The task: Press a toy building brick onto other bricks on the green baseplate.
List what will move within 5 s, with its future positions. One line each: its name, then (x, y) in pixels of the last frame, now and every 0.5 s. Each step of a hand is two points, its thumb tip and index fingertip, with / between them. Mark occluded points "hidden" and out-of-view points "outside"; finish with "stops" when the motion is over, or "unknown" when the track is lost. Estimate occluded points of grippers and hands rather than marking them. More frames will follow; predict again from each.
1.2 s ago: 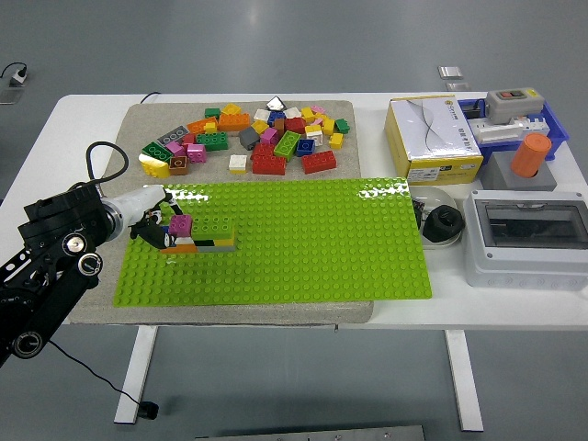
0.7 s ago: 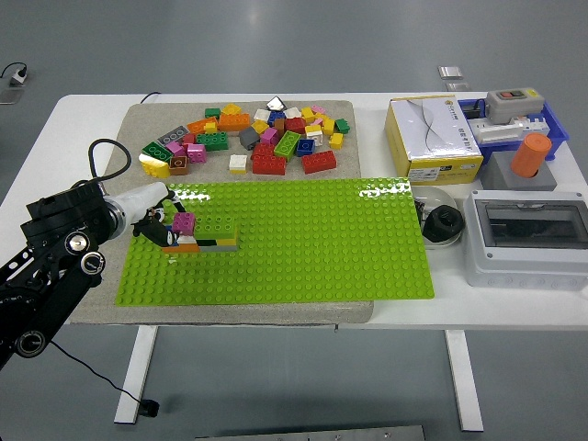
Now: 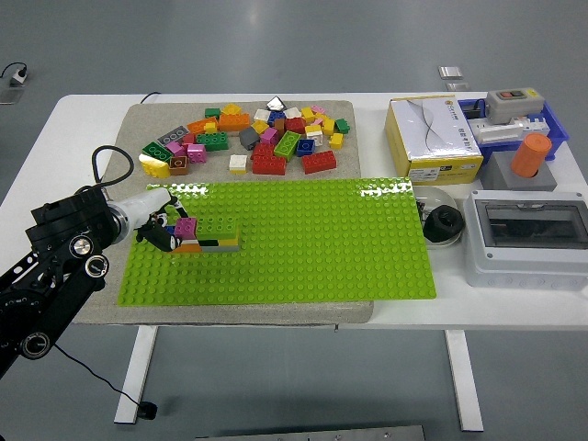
white and black robot hand: (180, 241)/(187, 218) (182, 241)/(189, 218) (183, 242)/(190, 218) (184, 241)/(193, 217) (183, 242)/(192, 217) (172, 228)/(182, 196) (168, 233)/(181, 200) (170, 243)/(183, 210) (173, 250)/(185, 219) (178, 255)/(188, 226) (174, 252)/(185, 224)

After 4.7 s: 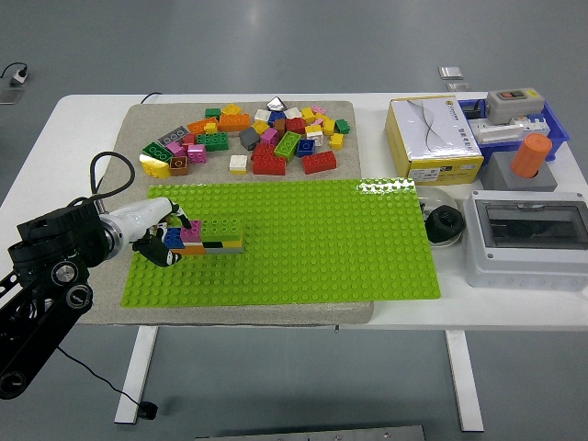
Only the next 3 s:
white and black robot hand: (180, 257)/(190, 228) (170, 248)/(181, 221) (147, 226)/(157, 200) (115, 206)/(123, 182) (90, 201)/(97, 178) (85, 197)/(92, 175) (95, 197)/(101, 175)

